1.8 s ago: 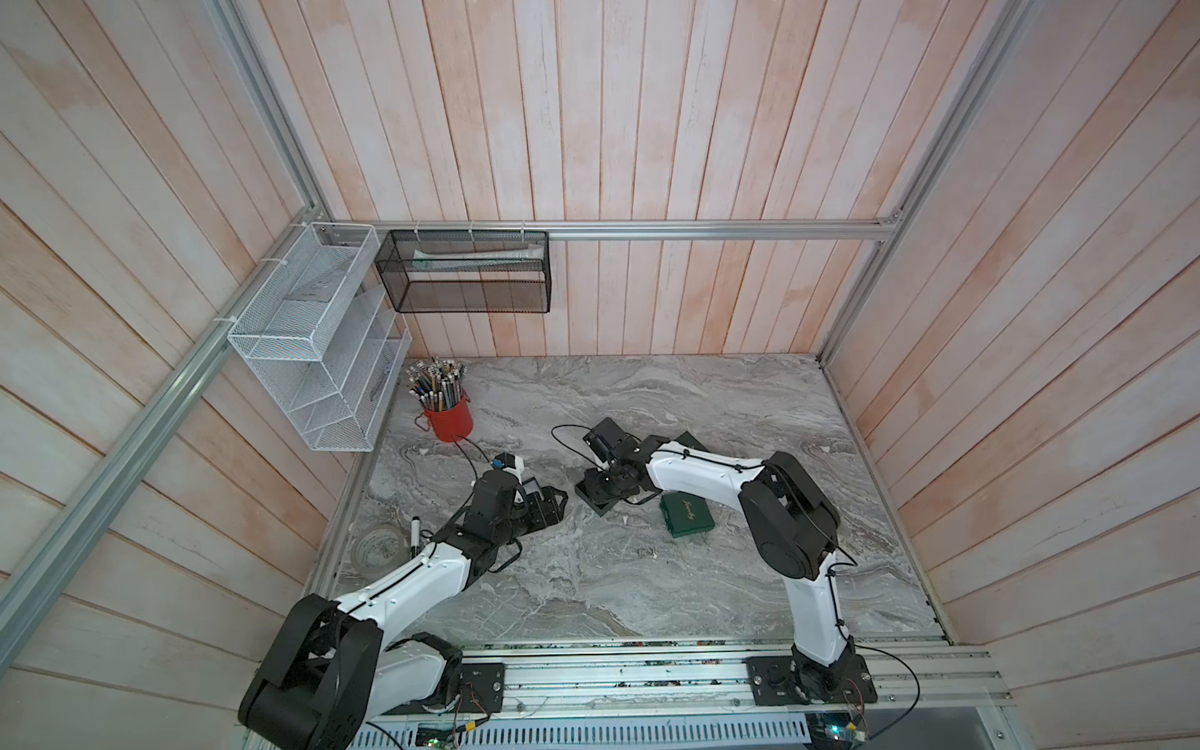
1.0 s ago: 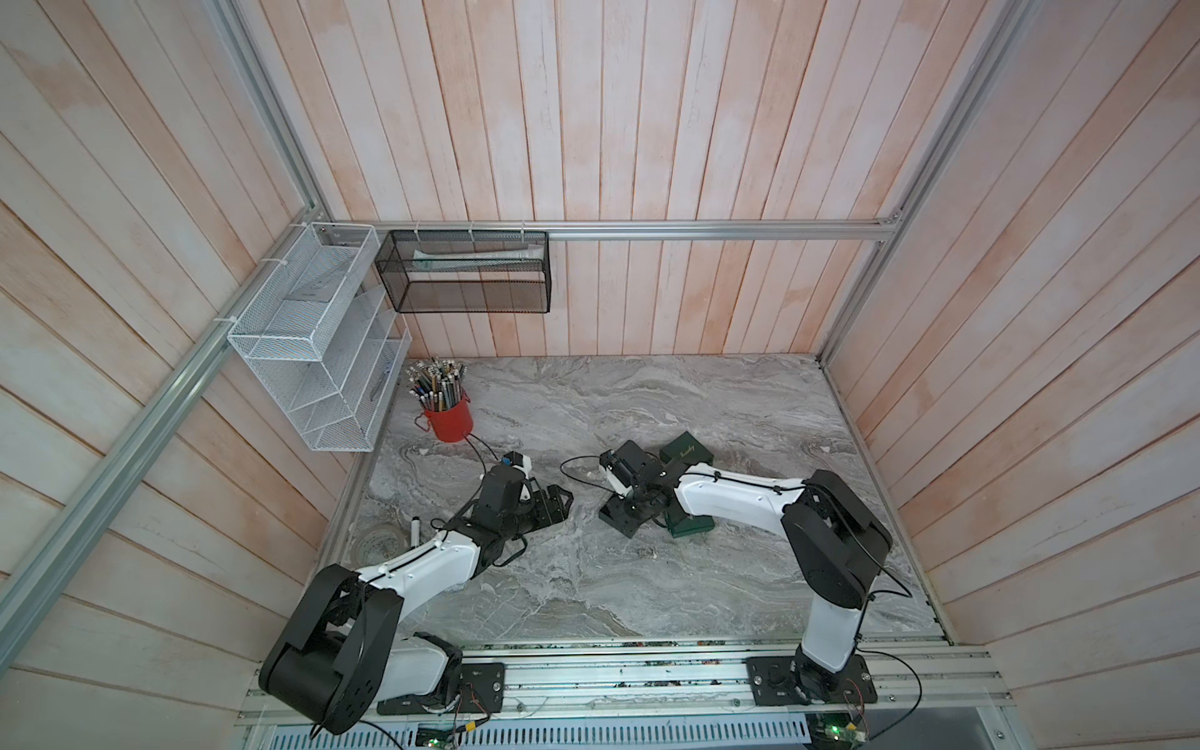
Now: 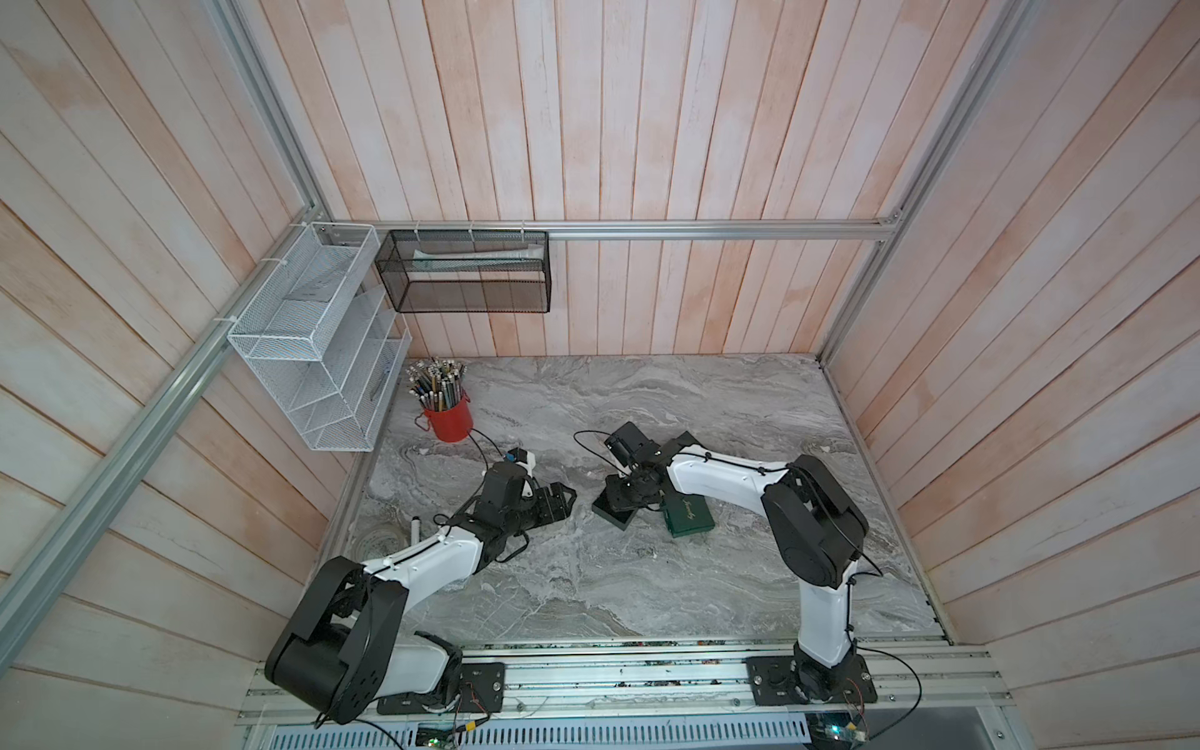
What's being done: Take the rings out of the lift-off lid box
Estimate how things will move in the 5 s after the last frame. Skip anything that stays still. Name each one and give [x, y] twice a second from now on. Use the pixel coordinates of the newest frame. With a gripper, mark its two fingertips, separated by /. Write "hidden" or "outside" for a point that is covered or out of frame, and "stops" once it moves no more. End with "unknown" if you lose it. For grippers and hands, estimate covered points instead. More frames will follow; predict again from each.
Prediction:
robot's left gripper: [544, 504]/[575, 494] [544, 505]/[575, 495] [560, 499]/[588, 491] [577, 507]/[604, 502] [582, 506]/[603, 501] [575, 506]/[597, 501] [567, 513]/[589, 507] [562, 515]/[584, 509] [569, 516]/[590, 509] [575, 510]/[592, 504] [577, 508]/[593, 502]
robot's right gripper: [613, 503]/[619, 502] [610, 502]/[611, 502] [609, 495]/[610, 495] [602, 496]/[603, 496] [605, 499]/[611, 498] [599, 508]/[606, 507] [593, 508]/[600, 506] [595, 506]/[596, 506] [599, 506]/[600, 506] [594, 503]/[595, 503] [594, 497]/[595, 497]

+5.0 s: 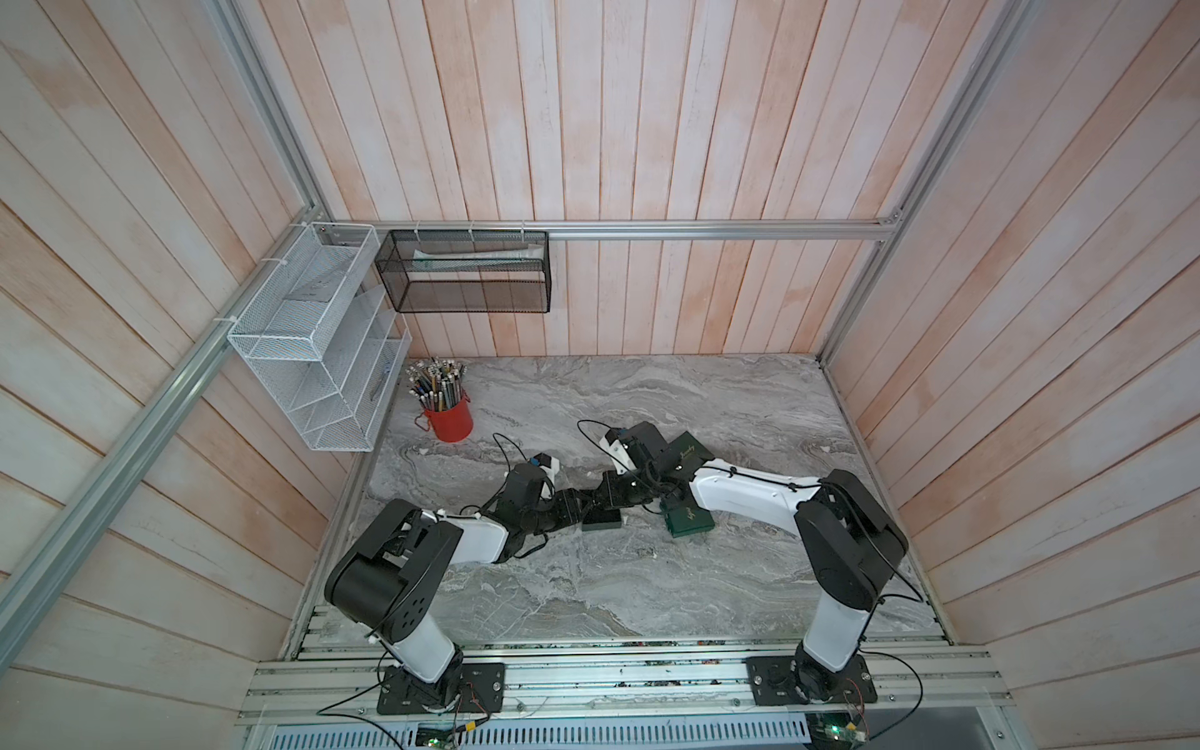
green box lid with white lining: hidden hidden hidden [544, 506] [543, 508] [543, 511] [548, 508] [555, 499] [575, 463] [592, 450] [602, 453]
robot's left gripper: [577, 508]/[593, 502] [570, 502]/[589, 495] [542, 495]/[567, 489] [529, 505]/[561, 501] [527, 508]/[554, 508] [533, 514]/[552, 515] [541, 510]/[550, 511] [558, 499]/[559, 499] [582, 453]/[583, 453] [608, 443]/[608, 443] [613, 448]/[613, 448]
robot's right gripper: [594, 497]/[595, 497] [611, 486]/[611, 486] [641, 485]/[642, 485] [640, 484]/[656, 484] [644, 473]/[660, 474] [647, 481]/[664, 482] [652, 483]/[669, 483] [650, 476]/[666, 477] [633, 480]/[660, 481] [620, 473]/[642, 467] [612, 474]/[633, 468]

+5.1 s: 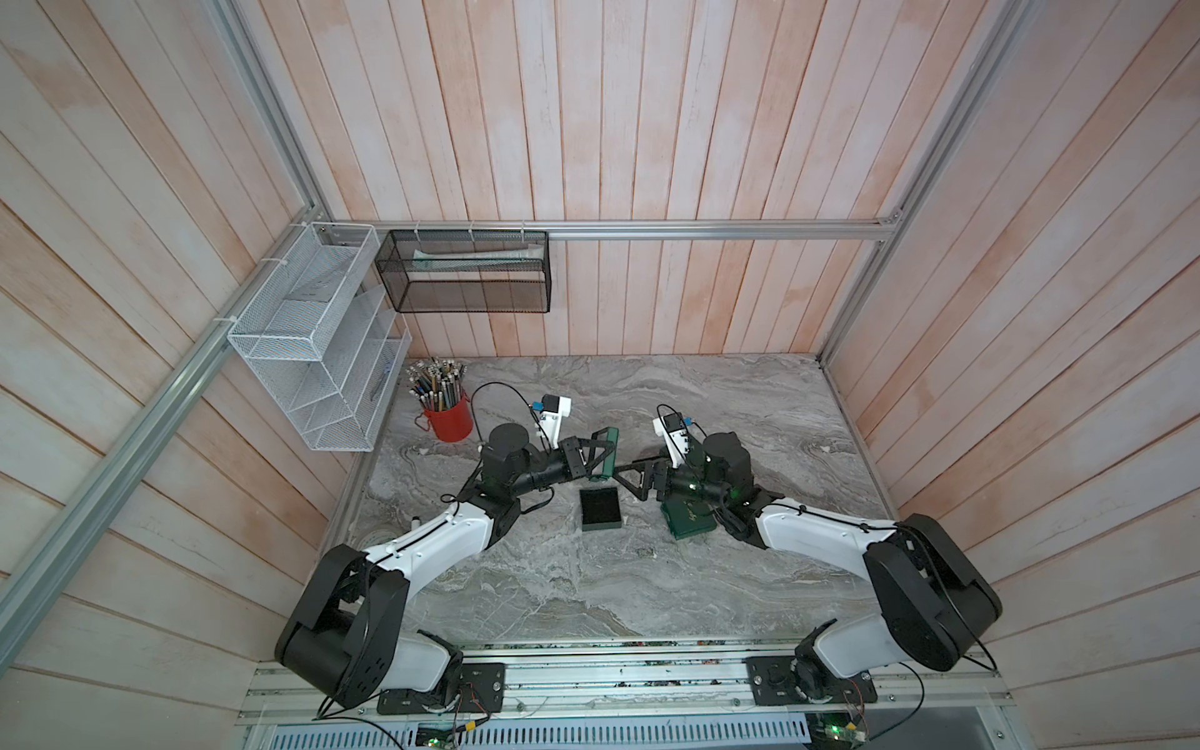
green box lid with white lining: [602, 454] [607, 458] [615, 460] [621, 462] [612, 466] [604, 471] [621, 471] [630, 476] [633, 476] [634, 460] [659, 432]
robot's left gripper: [614, 447]/[614, 447] [614, 446]/[614, 446] [621, 466]/[621, 465] [626, 449]/[627, 448] [594, 455]/[606, 443] [563, 445]/[594, 439] [601, 458]/[638, 474] [620, 462]/[642, 474] [631, 470]/[645, 477] [642, 461]/[643, 461] [661, 424]/[662, 424]
robot's right gripper: [611, 472]/[631, 466] [616, 473]/[634, 464] [628, 481]/[646, 474] [630, 484]/[651, 479] [630, 487]/[652, 484] [630, 489]/[652, 486] [642, 477]/[665, 475] [653, 477]/[676, 477] [666, 478]/[689, 479] [683, 471]/[708, 475] [694, 475]/[719, 481]

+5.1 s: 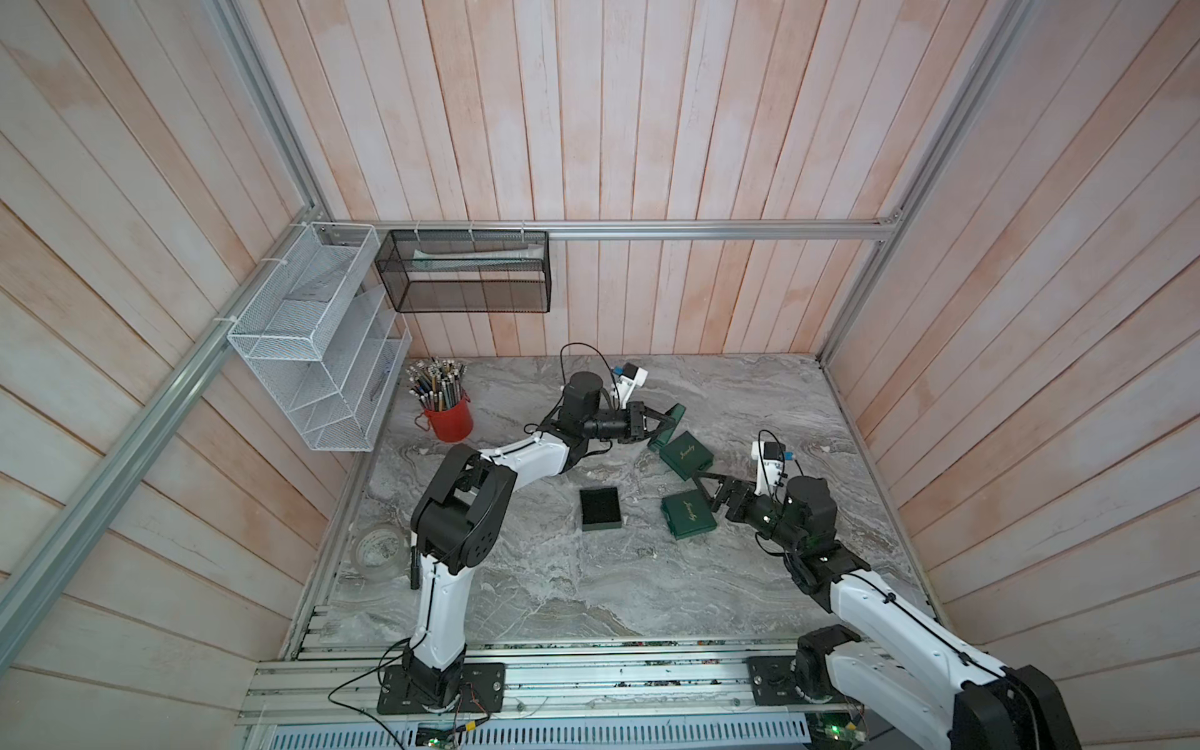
green box lid with white lining: [666, 426] [681, 451] [682, 478] [665, 486] [654, 482] [654, 483] [649, 471] [641, 433] [640, 423] stops
robot's left gripper: [674, 423]/[675, 423] [704, 454]/[704, 454] [688, 460]/[692, 455] [666, 450]/[683, 438] [646, 447]/[676, 453] [632, 458]/[651, 464] [638, 460]/[643, 462] [625, 426]/[625, 425] [641, 417]/[642, 417] stops
robot's right gripper: [695, 474]/[720, 480] [700, 475]/[726, 482] [702, 477]/[727, 485] [699, 481]/[725, 492] [699, 477]/[732, 487] [699, 477]/[731, 488] [700, 477]/[731, 488] [691, 467]/[719, 472] [661, 453]/[699, 437] [632, 442]/[661, 411] [623, 434]/[645, 401]

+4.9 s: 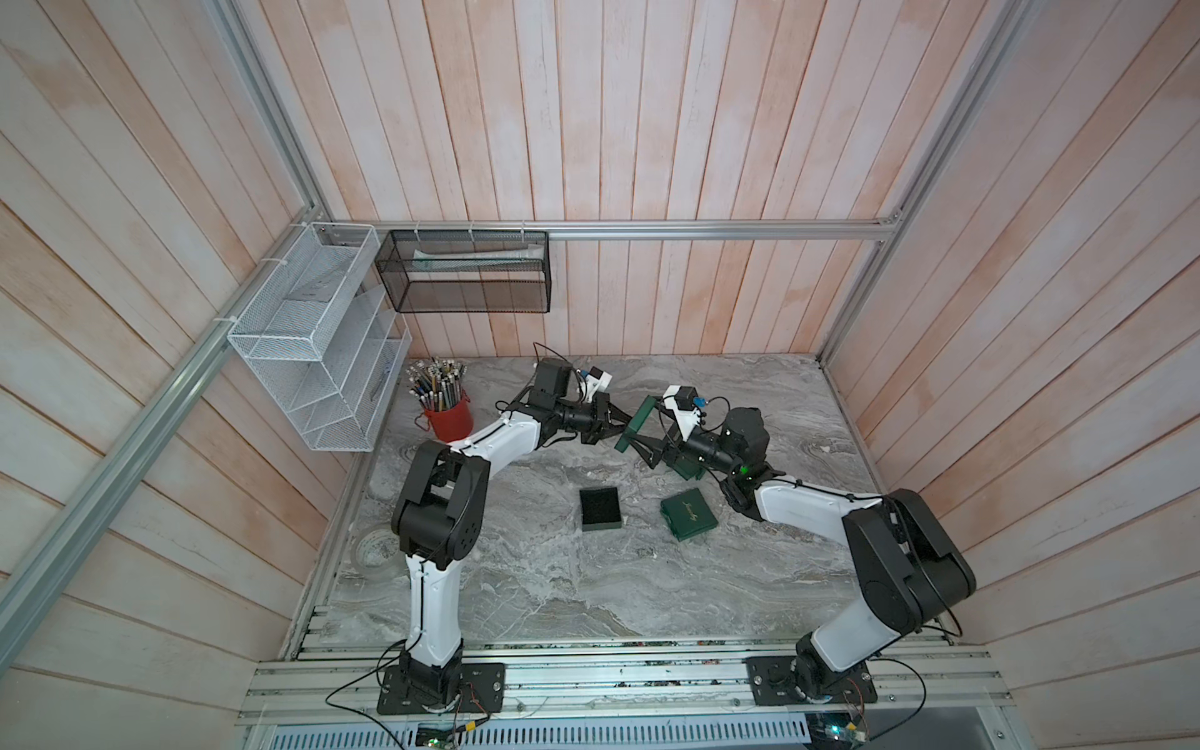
green box lid with white lining: [636, 422] [637, 418] [638, 414] [629, 429] [611, 469] [606, 483] [600, 497] [596, 502] [600, 502] [587, 495] [588, 496]
robot's left gripper: [637, 424]/[637, 424] [640, 418]/[640, 418] [637, 423]/[642, 415] [556, 420]/[576, 397] [512, 450]/[541, 430] [500, 454]/[532, 435] [500, 457]/[532, 438] stops
robot's right gripper: [624, 434]/[647, 401] [618, 432]/[640, 402] [619, 425]/[638, 401] [612, 423]/[637, 410] [584, 488]/[616, 481] [586, 512]/[620, 503] [578, 513]/[613, 505] [574, 502]/[609, 493] [575, 503]/[613, 492] [582, 496]/[623, 484] [569, 483]/[611, 468]

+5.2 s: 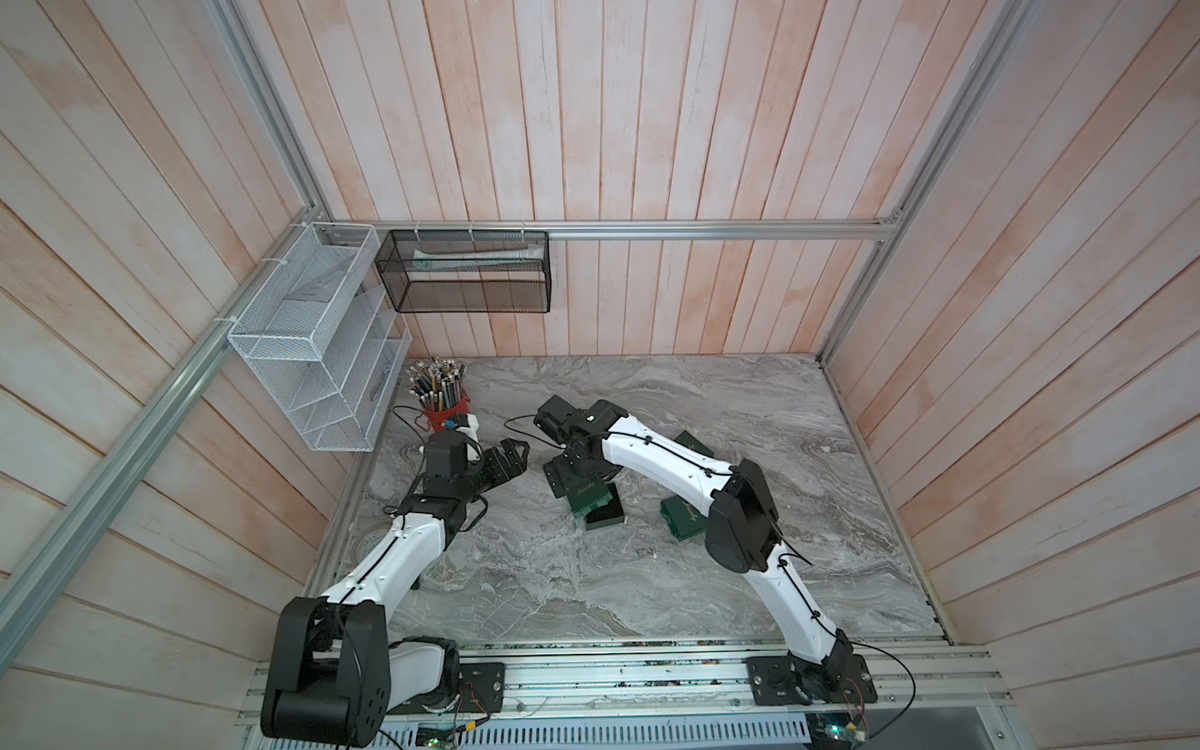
robot's right gripper: [558, 488]/[599, 470] [568, 498]/[607, 476] [566, 501]/[604, 478] [569, 508]/[605, 483] [573, 504]/[604, 482] [587, 499]/[621, 481] [590, 501]/[628, 492] stops

